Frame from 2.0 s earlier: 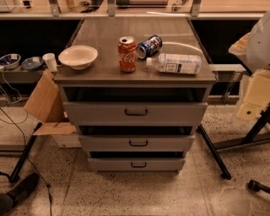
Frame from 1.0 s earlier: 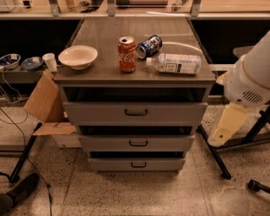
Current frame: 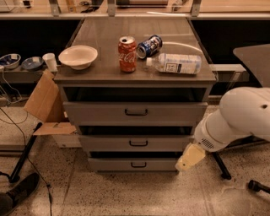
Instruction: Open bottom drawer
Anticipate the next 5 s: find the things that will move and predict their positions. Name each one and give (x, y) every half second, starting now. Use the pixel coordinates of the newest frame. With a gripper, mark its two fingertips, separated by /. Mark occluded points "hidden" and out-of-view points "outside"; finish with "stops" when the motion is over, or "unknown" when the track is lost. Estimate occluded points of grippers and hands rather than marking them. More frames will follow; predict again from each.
robot gripper with yellow fingers: (179, 170)/(177, 166) (178, 168)/(176, 163) (174, 169)/(171, 165) (165, 174)/(162, 169) (157, 176)/(155, 172) (154, 178)/(153, 173) (153, 178)/(152, 174) (153, 176)/(151, 172) (148, 173)/(147, 170) (143, 171)/(142, 168) (142, 169)/(142, 165)

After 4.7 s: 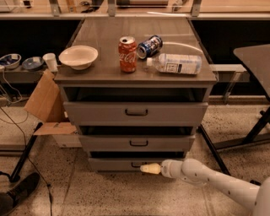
robot gripper with yellow fingers: (141, 170)/(141, 167) (142, 168)/(142, 165) (143, 166)/(143, 162) (144, 163)/(145, 160) (146, 160)/(147, 157) (147, 158)/(148, 154) (147, 157)/(148, 153) (146, 156)/(148, 153) (146, 157)/(147, 154) (146, 159)/(148, 156) (147, 161)/(148, 158)

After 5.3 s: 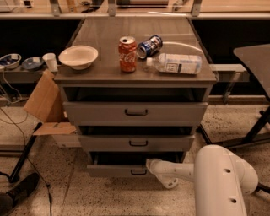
gray drawer with black handle: (137, 165) (137, 167) (137, 170) (137, 173) (137, 174) (137, 174) (137, 175) (137, 179) (137, 182) stops
robot gripper with yellow fingers: (148, 163)/(149, 160) (149, 166)/(150, 163) (149, 171)/(150, 167) (150, 175)/(151, 172) (151, 177)/(151, 173) (150, 178)/(151, 175) (151, 181)/(152, 178) (153, 189)/(154, 185) (157, 194)/(158, 190) (158, 195)/(159, 192) (159, 197)/(159, 193)

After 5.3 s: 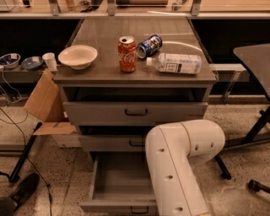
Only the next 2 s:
robot gripper with yellow fingers: (159, 197)/(160, 194) (162, 194)/(163, 190) (164, 191)/(165, 187) stops

